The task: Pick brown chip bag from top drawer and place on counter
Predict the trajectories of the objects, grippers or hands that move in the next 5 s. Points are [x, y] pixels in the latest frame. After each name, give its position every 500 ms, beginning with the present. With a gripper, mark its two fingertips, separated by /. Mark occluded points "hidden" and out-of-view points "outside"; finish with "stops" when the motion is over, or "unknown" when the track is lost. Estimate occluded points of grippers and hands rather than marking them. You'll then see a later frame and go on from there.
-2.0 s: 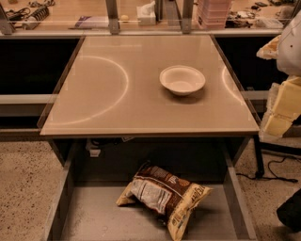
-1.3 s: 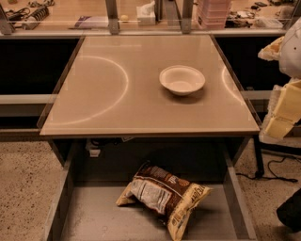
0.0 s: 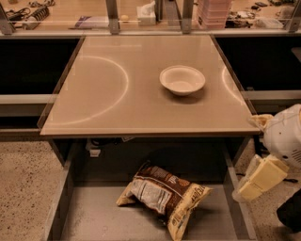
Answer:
brown chip bag: [165, 196] [165, 196] [165, 196] [165, 196] [165, 196] [165, 196] [164, 196] [163, 194] [160, 188] [160, 185] [165, 186]
robot gripper: [236, 196]/[248, 120] [218, 210]/[232, 142] [208, 216]/[223, 152] [201, 218]/[218, 157] [195, 219]/[213, 162] [186, 220]/[202, 166] [177, 221]/[192, 169] [174, 215]/[188, 175] [173, 202]/[183, 183] [177, 196]/[183, 185] [179, 196]/[185, 185]

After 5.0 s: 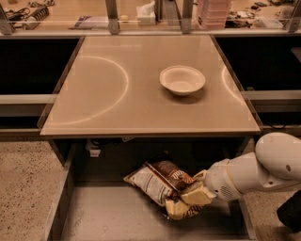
brown chip bag: [165, 186] [168, 190] [167, 186] [164, 178] [161, 169] [157, 157] [144, 134] [129, 126] [122, 112] [118, 96] [118, 88]
robot gripper: [179, 196]/[185, 185] [183, 199]/[189, 187] [183, 192]/[188, 180] [180, 180]/[185, 168] [176, 169]/[182, 156] [170, 152]/[175, 139] [159, 130]/[164, 116] [143, 120]/[149, 107] [134, 106]/[139, 93] [129, 88]/[132, 77] [129, 80]/[132, 69]

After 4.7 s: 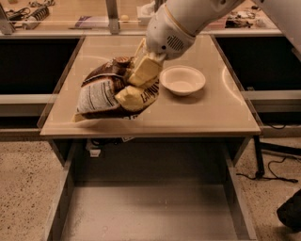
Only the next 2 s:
brown chip bag: [117, 90] [118, 88] [118, 88] [122, 96] [133, 117]
robot gripper: [128, 81]/[132, 70] [129, 79]/[132, 68] [129, 79]/[132, 68] [130, 84]/[132, 63] [136, 96]/[133, 49]

